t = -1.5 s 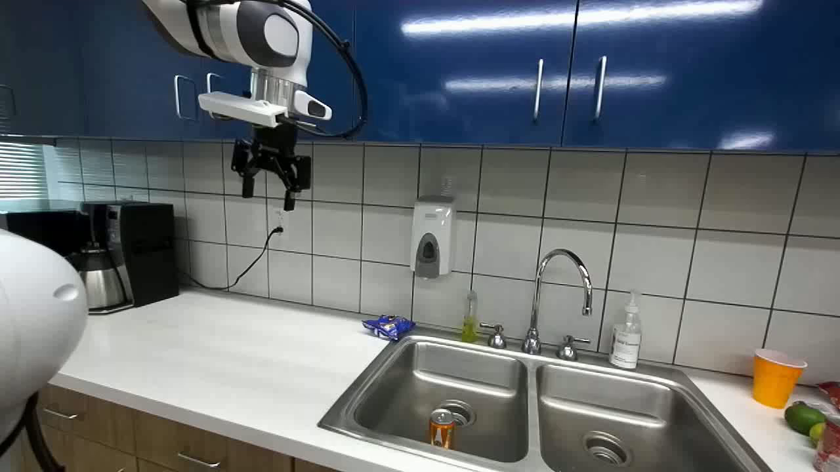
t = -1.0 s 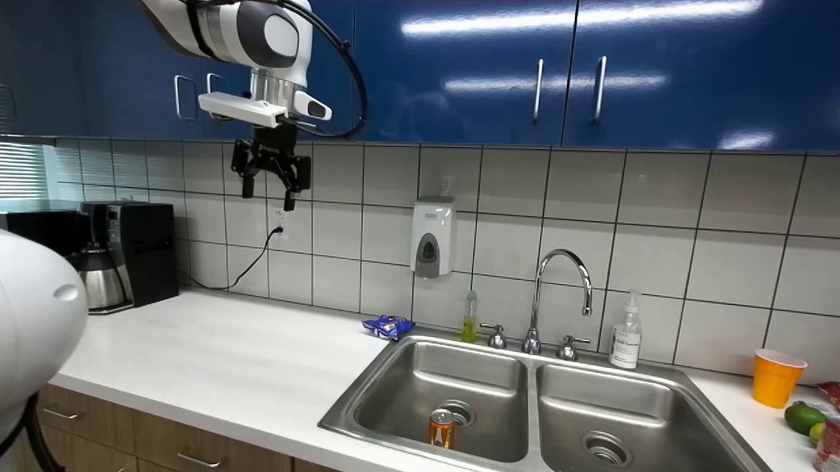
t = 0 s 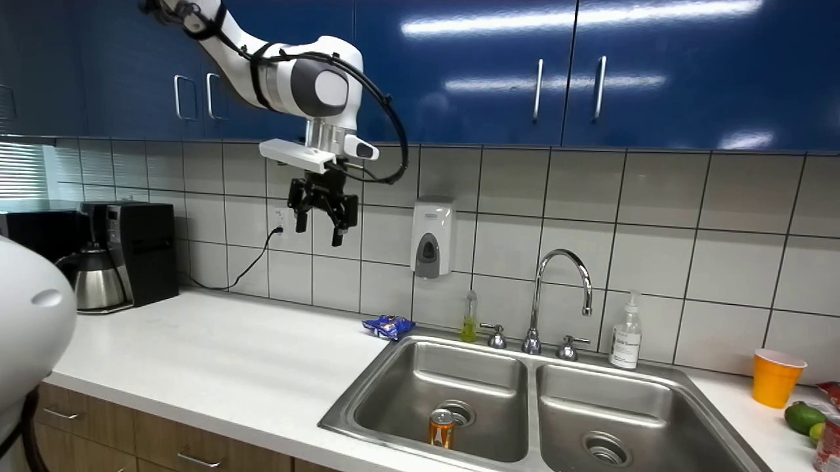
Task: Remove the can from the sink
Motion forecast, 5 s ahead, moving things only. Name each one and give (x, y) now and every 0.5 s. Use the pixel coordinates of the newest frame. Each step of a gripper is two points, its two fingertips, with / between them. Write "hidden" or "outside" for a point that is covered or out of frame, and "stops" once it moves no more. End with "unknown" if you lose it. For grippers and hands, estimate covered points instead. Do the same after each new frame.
gripper: (337, 245)/(302, 233) (374, 272)/(341, 259) (398, 305)/(366, 291) (411, 338)/(380, 324) (429, 367)/(397, 352) (452, 387)/(419, 370) (455, 401)/(422, 385) (452, 409)/(419, 393) (453, 420)/(420, 404) (452, 430)/(420, 415) (454, 436)/(421, 421)

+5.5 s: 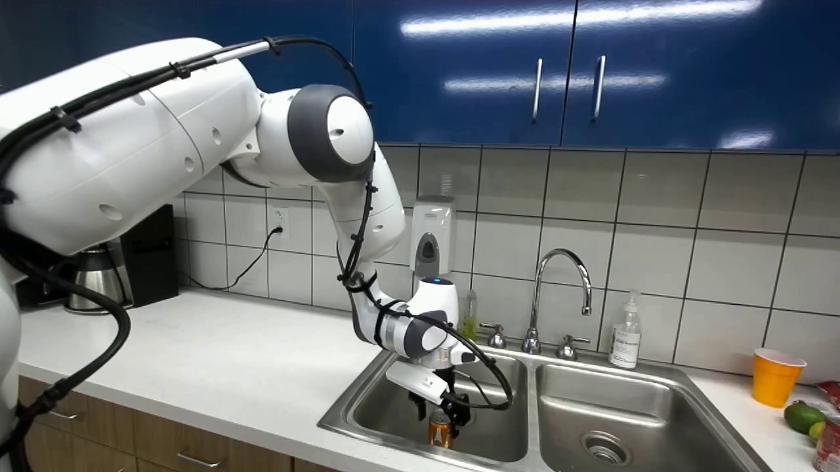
orange soda can: (441, 431) (438, 430) (437, 429) (430, 402) (409, 363) (374, 331) (333, 327) (311, 336) (308, 347) (306, 358) (303, 366)
gripper: (455, 435)/(423, 420) (452, 433)/(431, 423) (451, 430)/(430, 421) (446, 396)/(425, 389) (425, 357)/(403, 352) (391, 322)/(368, 318) (345, 320)/(321, 317) (322, 331)/(298, 329) (320, 346)/(296, 344) (320, 353)/(296, 352) (318, 359)/(294, 357)

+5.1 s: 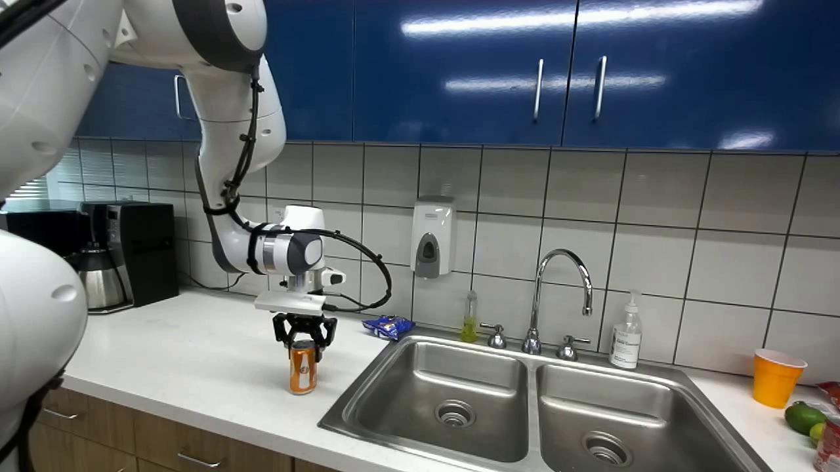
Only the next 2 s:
gripper: (318, 359)/(294, 358) (321, 359)/(291, 358) (325, 355)/(288, 353) (321, 338)/(285, 337) (316, 325)/(278, 324)

